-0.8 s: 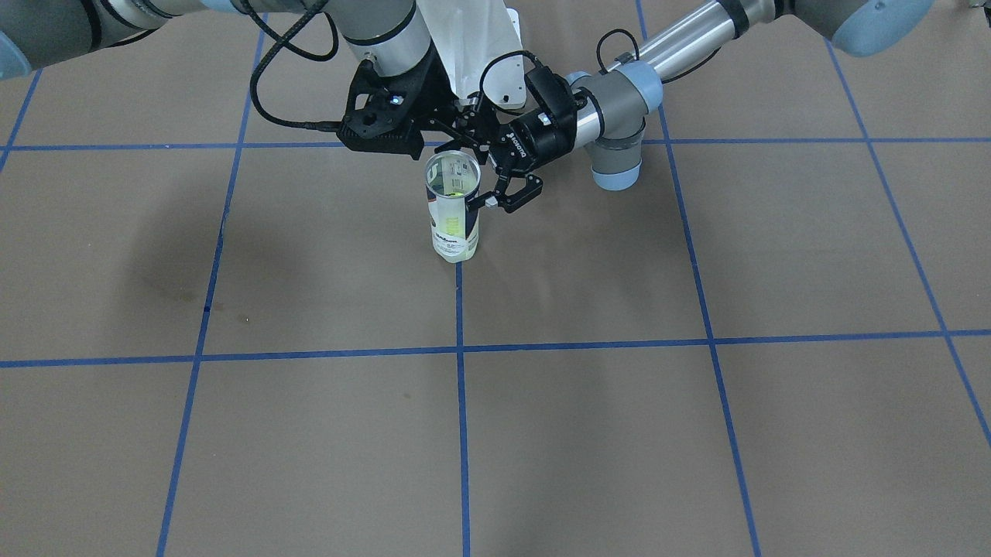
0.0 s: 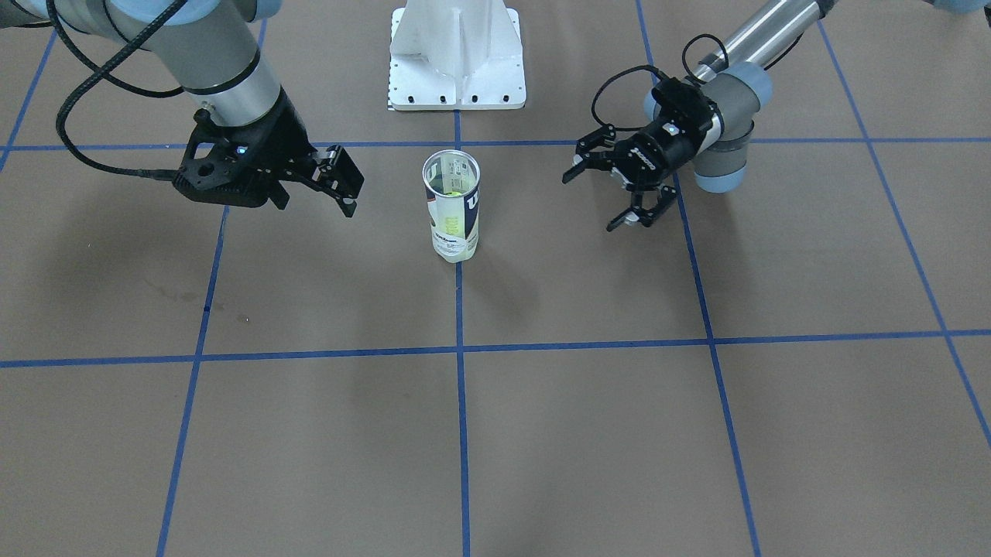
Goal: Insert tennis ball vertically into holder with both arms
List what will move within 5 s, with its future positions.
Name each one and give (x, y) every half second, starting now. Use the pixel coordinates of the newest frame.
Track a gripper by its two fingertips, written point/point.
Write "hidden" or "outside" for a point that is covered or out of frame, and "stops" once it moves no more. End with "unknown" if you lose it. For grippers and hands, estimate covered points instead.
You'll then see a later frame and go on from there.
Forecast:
robot's left gripper: (608, 228)/(567, 184) (717, 303)/(665, 271) (842, 372)/(778, 353) (958, 385)/(892, 376) (983, 339)/(927, 342) outside/(941, 256) (986, 208)/(937, 208) outside/(945, 213) outside/(976, 205) outside/(989, 204) outside
robot's right gripper: (344, 216)/(283, 209) (251, 255)/(184, 251) (146, 304)/(71, 303) (73, 344)/outside outside outside outside outside outside outside outside

